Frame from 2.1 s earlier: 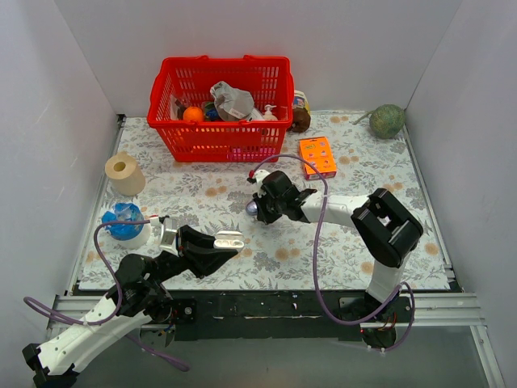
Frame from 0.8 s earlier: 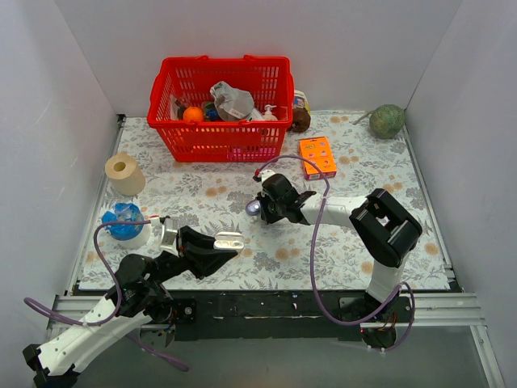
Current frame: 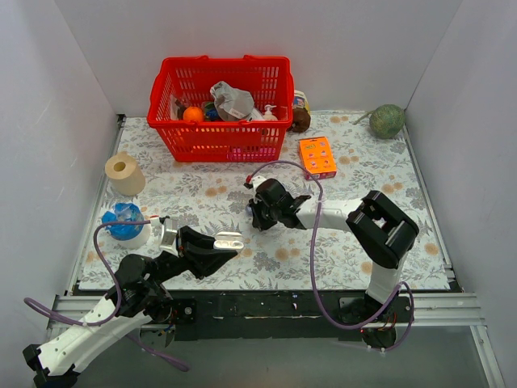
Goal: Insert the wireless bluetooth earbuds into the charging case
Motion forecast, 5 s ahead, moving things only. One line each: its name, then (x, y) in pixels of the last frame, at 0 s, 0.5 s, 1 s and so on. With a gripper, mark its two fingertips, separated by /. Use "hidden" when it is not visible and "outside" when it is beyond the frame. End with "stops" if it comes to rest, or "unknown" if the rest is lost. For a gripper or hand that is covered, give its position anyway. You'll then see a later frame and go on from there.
robot's right gripper: (254, 224)/(254, 224) (253, 219)/(256, 218) (252, 214)/(257, 211) (250, 217)/(257, 214) (250, 220)/(258, 216) (250, 218)/(260, 214) (250, 216)/(260, 212) (250, 216)/(260, 212) (252, 216)/(260, 212) (250, 218)/(258, 215) (251, 220)/(253, 219)

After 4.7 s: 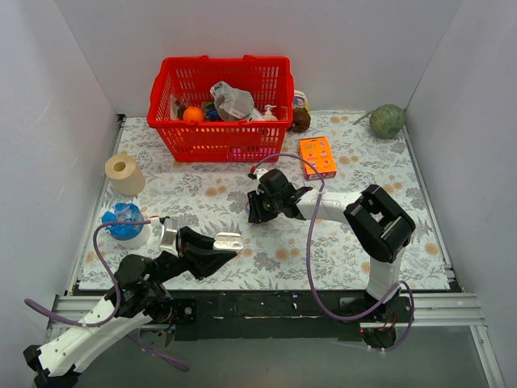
white charging case: (229, 241) (229, 241) (229, 239) (236, 231) (247, 220) (255, 215) (257, 215) (257, 217) (255, 229) (256, 239) (256, 240)
robot's left gripper: (234, 243)/(236, 250) (234, 244)/(236, 250) (235, 243)/(237, 249) (234, 231)/(237, 238) (252, 222)/(255, 228) (263, 214)/(266, 221) (265, 214)/(268, 221) (264, 214)/(267, 221) (262, 227)/(264, 235) (261, 240)/(262, 248) (262, 242)/(263, 250)
robot's right gripper: (250, 219)/(257, 217) (251, 219)/(251, 219) (260, 204)/(260, 204) (279, 209)/(279, 209) (280, 202)/(280, 202) (271, 202)/(271, 202) (257, 206)/(257, 206) (258, 204)/(262, 199) (262, 203)/(269, 194) (266, 237)/(271, 227) (262, 241)/(267, 232)

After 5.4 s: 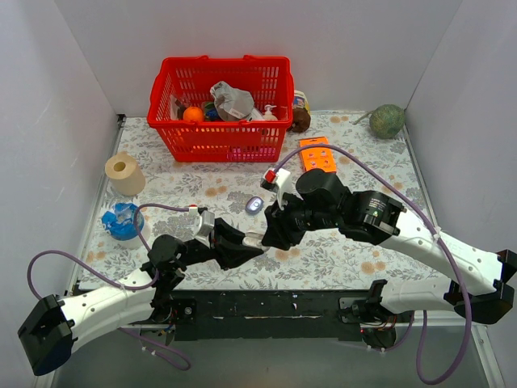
robot's right gripper: (261, 242)/(267, 233) (260, 243)/(265, 235) (262, 241)/(263, 240) (257, 233)/(257, 233) (249, 234)/(249, 234) (251, 235)/(251, 235) (252, 239)/(252, 239) (250, 243)/(250, 243) (258, 227)/(262, 217) (254, 223)/(254, 223) (252, 230)/(252, 230)

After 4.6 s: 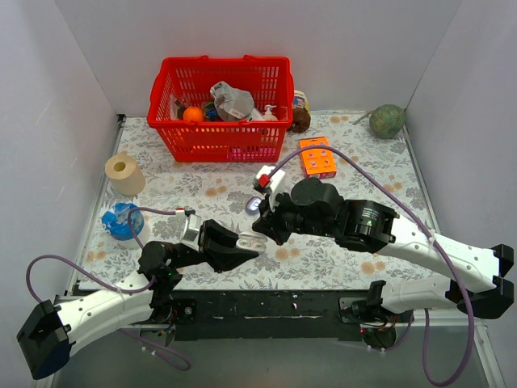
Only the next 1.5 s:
robot's left gripper: (258, 243)/(258, 252) (258, 239)/(259, 246) (248, 241)/(253, 240) (242, 237)/(254, 232)
robot's right gripper: (253, 226)/(253, 226) (266, 220)/(266, 220) (293, 237)/(293, 237) (293, 235)/(293, 235)

